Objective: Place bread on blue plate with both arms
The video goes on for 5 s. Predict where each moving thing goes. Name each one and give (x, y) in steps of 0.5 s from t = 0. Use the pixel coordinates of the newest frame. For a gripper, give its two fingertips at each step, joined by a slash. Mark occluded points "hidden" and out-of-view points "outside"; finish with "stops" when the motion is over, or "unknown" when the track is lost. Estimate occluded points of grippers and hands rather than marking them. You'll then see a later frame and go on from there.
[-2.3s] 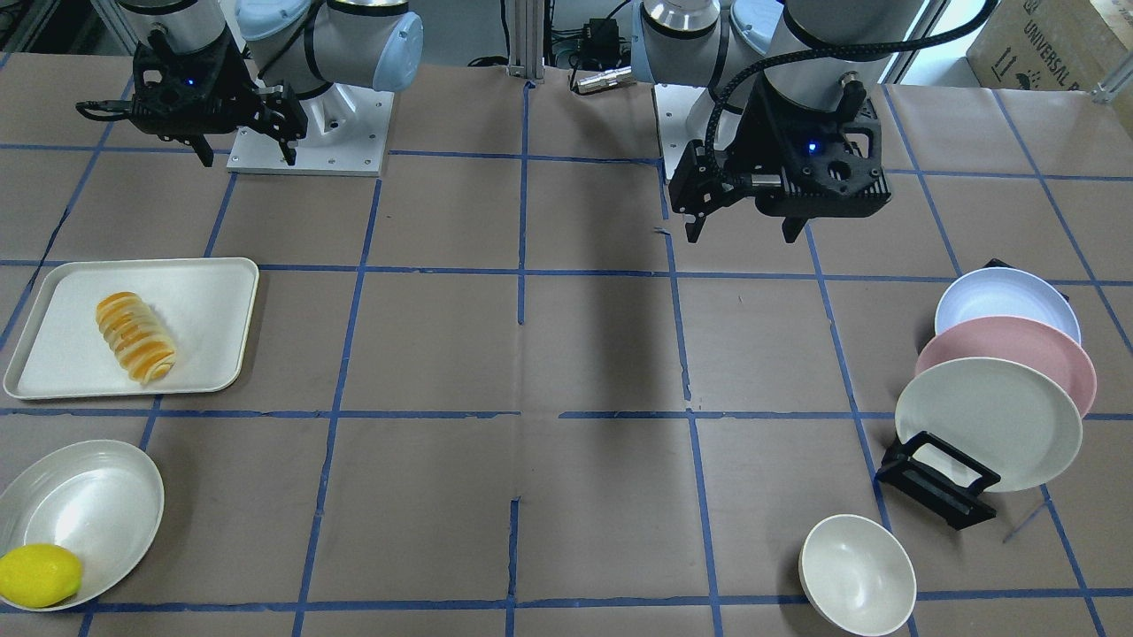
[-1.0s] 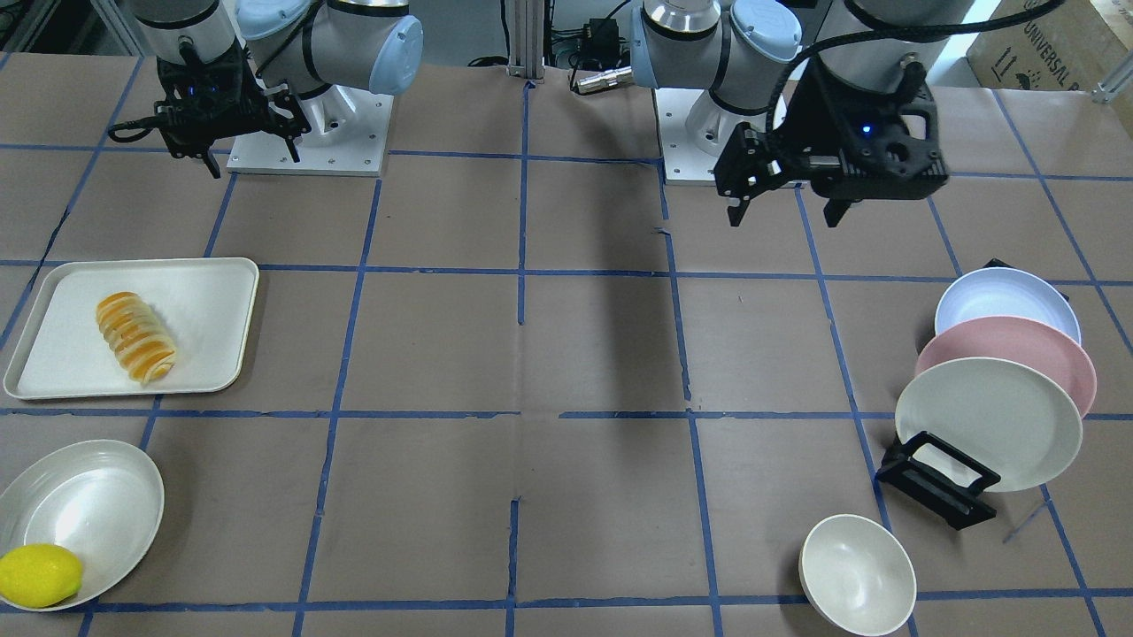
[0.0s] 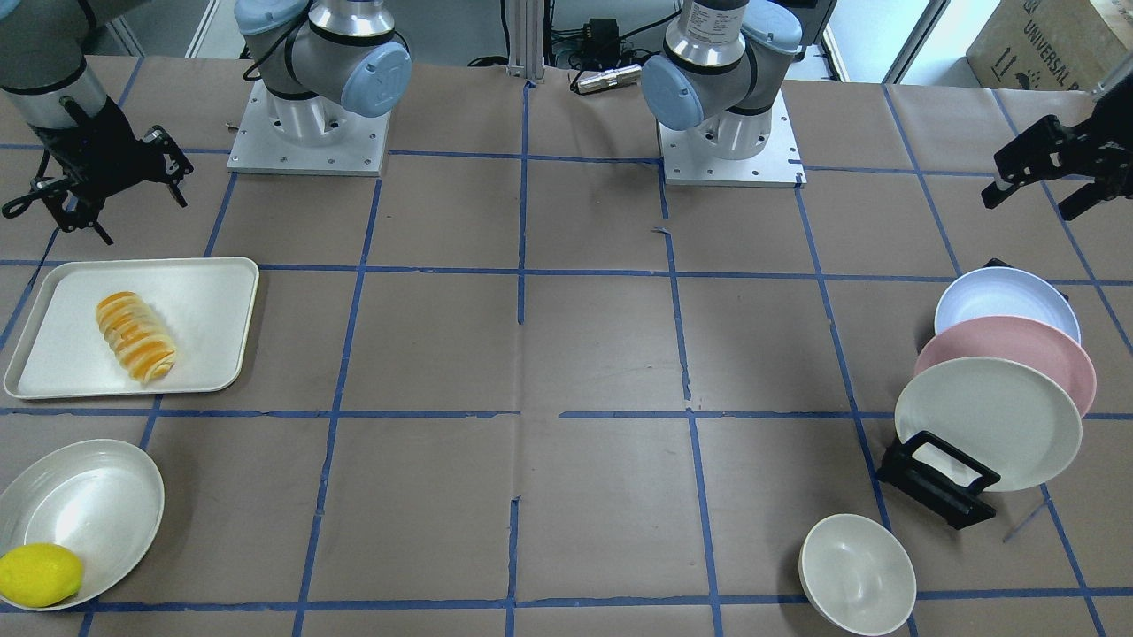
striped bread roll: (136, 338) (136, 338) (135, 338) (124, 341) (113, 343) (98, 335) (138, 275) (178, 234) (217, 211) (237, 201) (243, 200)
blue plate: (1007, 322) (1007, 322) (1007, 322) (1007, 322) (1007, 322) (1007, 322) (1009, 321) (1024, 294) (1054, 238) (1000, 214) (874, 225)
robot's left gripper: (1053, 216)/(982, 206) (1078, 261)/(1028, 242) (1116, 276)/(1072, 252) (1109, 336)/(1074, 310) (1081, 363)/(1049, 335) (1065, 368)/(1039, 344) (1053, 363)/(1047, 357) (1087, 350)/(1084, 348) outside (1112, 225)/(1108, 222) (935, 271)/(930, 267)
robot's right gripper: (181, 205)/(112, 238) (158, 263)/(91, 300) (152, 303)/(89, 342) (157, 325)/(98, 361) (155, 328)/(111, 348) (99, 325)/(86, 330) (120, 277)/(109, 280) (213, 193)/(201, 194) (247, 182)/(235, 183) (259, 183)/(248, 184) (260, 180)/(248, 181)

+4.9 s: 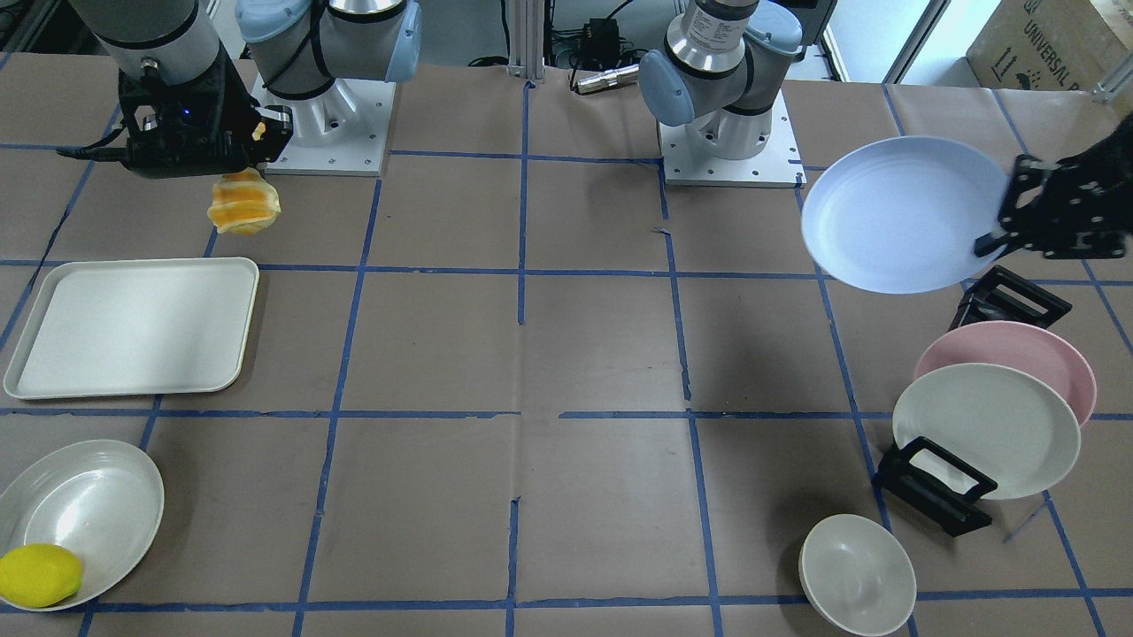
striped bread roll: (243, 200) (245, 200) (247, 200) (255, 206) (269, 216) (283, 227) (350, 290) (427, 363) (447, 383) (462, 399) (474, 411)
blue plate: (906, 214) (757, 265) (608, 317) (533, 349) (516, 365) (500, 381) stops
robot's left gripper: (981, 256)/(976, 252) (783, 333)/(778, 331) (635, 372)/(631, 370) (566, 387)/(560, 385) (563, 413)/(538, 403) (640, 403)/(570, 382) (714, 306)/(632, 289) (741, 263)/(655, 249) (750, 256)/(664, 244) (758, 253)/(672, 242) (765, 247)/(678, 237)
robot's right gripper: (260, 181)/(248, 182) (263, 180)/(251, 181) (264, 180)/(252, 181) (264, 180)/(252, 181) (265, 180)/(254, 181) (289, 201)/(277, 201) (400, 272)/(390, 272) (442, 341)/(432, 342) (452, 360)/(443, 361) (480, 392)/(471, 393) (495, 389)/(468, 392)

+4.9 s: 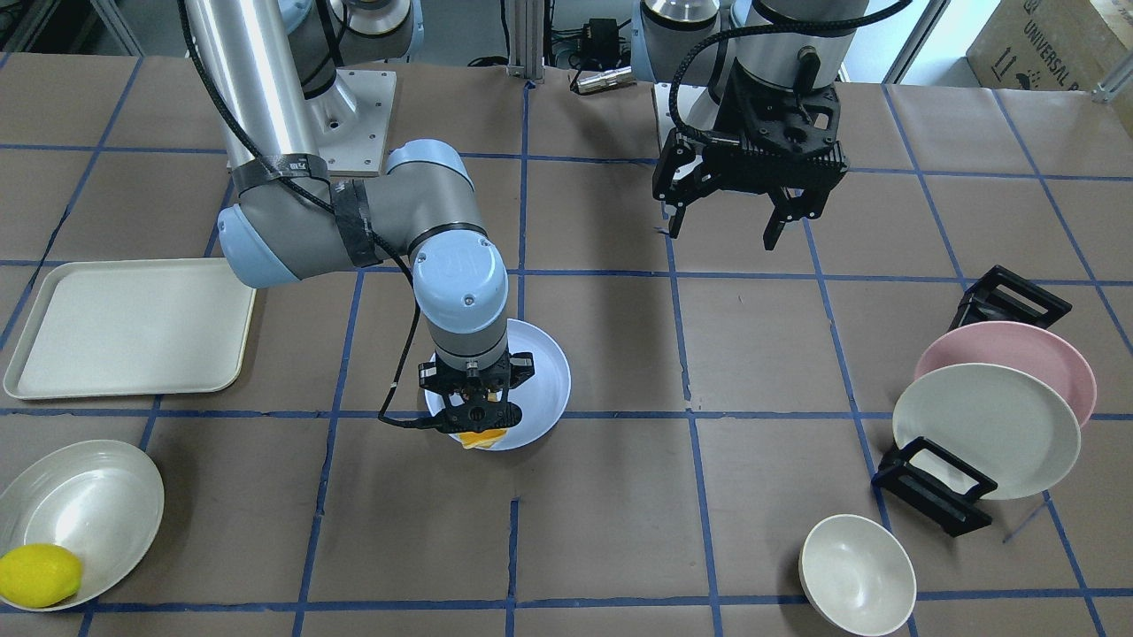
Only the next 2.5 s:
robot's left gripper: (763, 247)/(676, 237) (783, 240)/(696, 234) (796, 240)/(707, 233) stops
robot's right gripper: (489, 392)/(471, 393) (511, 374)/(448, 381) (450, 332)/(379, 349) (340, 257)/(262, 278) (258, 198)/(175, 218) (264, 171)/(182, 186)

